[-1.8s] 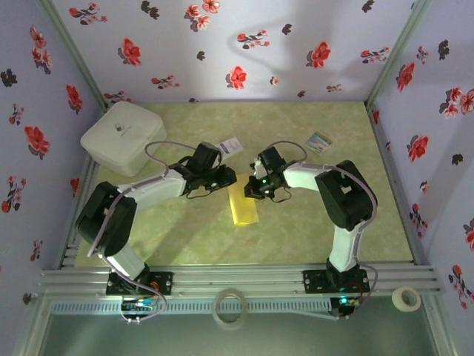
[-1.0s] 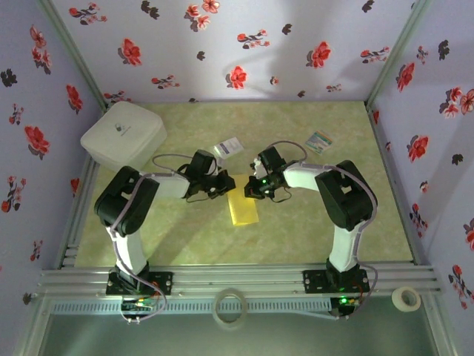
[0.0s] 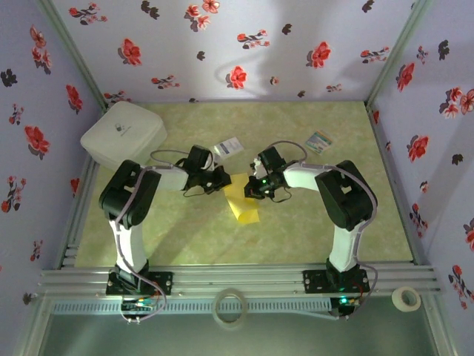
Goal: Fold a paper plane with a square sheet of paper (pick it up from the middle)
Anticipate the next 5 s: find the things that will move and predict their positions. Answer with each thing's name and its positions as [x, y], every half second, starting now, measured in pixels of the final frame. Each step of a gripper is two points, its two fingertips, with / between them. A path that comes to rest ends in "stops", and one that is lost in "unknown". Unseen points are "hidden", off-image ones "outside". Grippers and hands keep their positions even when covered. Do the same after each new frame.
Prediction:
robot's left gripper: [231, 183]/[231, 183] [230, 182]/[230, 182] [230, 183]/[230, 183] [223, 176]/[223, 176] [219, 170]/[219, 170] [237, 193]/[237, 193] [233, 201]/[233, 201] [232, 198]/[232, 198] [238, 204]/[238, 204] [235, 210]/[235, 210] [240, 210]/[240, 210]

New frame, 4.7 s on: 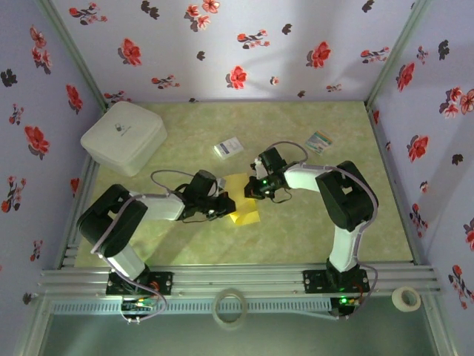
robot's left gripper: [237, 210]/[237, 210] [239, 214]/[239, 214] [237, 222]/[237, 222] [238, 230]/[238, 230] [234, 202]/[234, 202] [236, 210]/[236, 210] [235, 201]/[235, 201] [235, 202]/[235, 202] [236, 191]/[236, 191] [233, 194]/[233, 194] [232, 185]/[232, 185]

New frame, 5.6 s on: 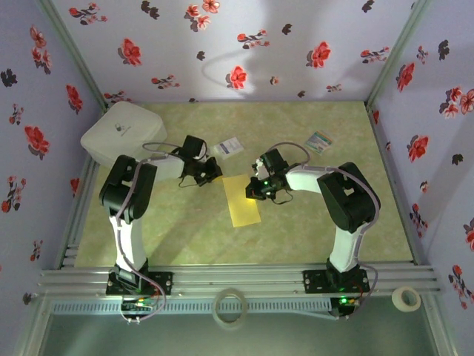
robot's left gripper: [221, 176]/[221, 176] [232, 171]/[232, 171] [233, 184]/[233, 184] [231, 184]/[231, 184] [231, 184]/[231, 184] [232, 184]/[232, 184] [232, 185]/[232, 185] [234, 182]/[238, 180] [237, 180]/[248, 181] [249, 207]/[258, 218] [255, 210]/[264, 225]
robot's right gripper: [248, 197]/[248, 197] [249, 190]/[255, 192] [257, 210]/[264, 214] [255, 214]/[263, 219] [254, 214]/[261, 219] [254, 214]/[261, 219] [248, 200]/[254, 205] [250, 198]/[252, 199] [256, 198]/[257, 199] stops

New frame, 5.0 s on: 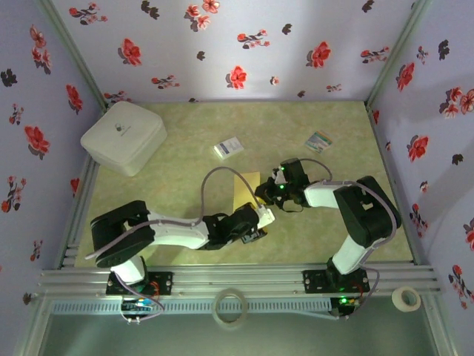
robot's left gripper: [255, 210]/[264, 226] [254, 208]/[260, 219] [256, 211]/[256, 211] [248, 203]/[248, 203] [249, 205]/[249, 205] [251, 201]/[251, 201] [252, 202]/[252, 202] [251, 202]/[251, 202] [249, 201]/[249, 201] [247, 198]/[247, 198] [247, 198]/[247, 198]
robot's right gripper: [254, 195]/[255, 196] [254, 195]/[255, 196] [254, 195]/[256, 197] [265, 193]/[269, 197] [254, 216]/[254, 217] [262, 216]/[263, 216] [258, 211]/[259, 211] [259, 213]/[259, 213] stops

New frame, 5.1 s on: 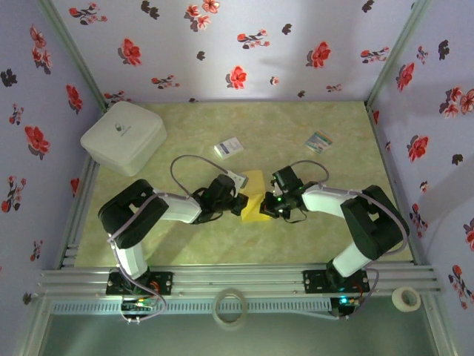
robot's right gripper: [262, 212]/[262, 212] [262, 212]/[263, 212] [262, 207]/[263, 207] [255, 196]/[255, 196] [253, 199]/[253, 199] [256, 201]/[256, 201] [261, 198]/[261, 198] [263, 190]/[263, 190] [267, 192]/[268, 192] [259, 194]/[260, 194] [257, 200]/[257, 201]

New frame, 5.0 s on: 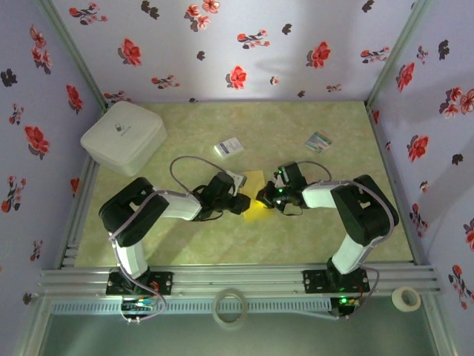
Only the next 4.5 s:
robot's left gripper: [245, 200]/[249, 201] [247, 195]/[248, 195] [258, 206]/[258, 206] [257, 210]/[257, 210] [254, 214]/[254, 214] [251, 216]/[251, 216] [245, 223]/[245, 223] [252, 209]/[252, 209] [251, 213]/[251, 213] [251, 214]/[251, 214]

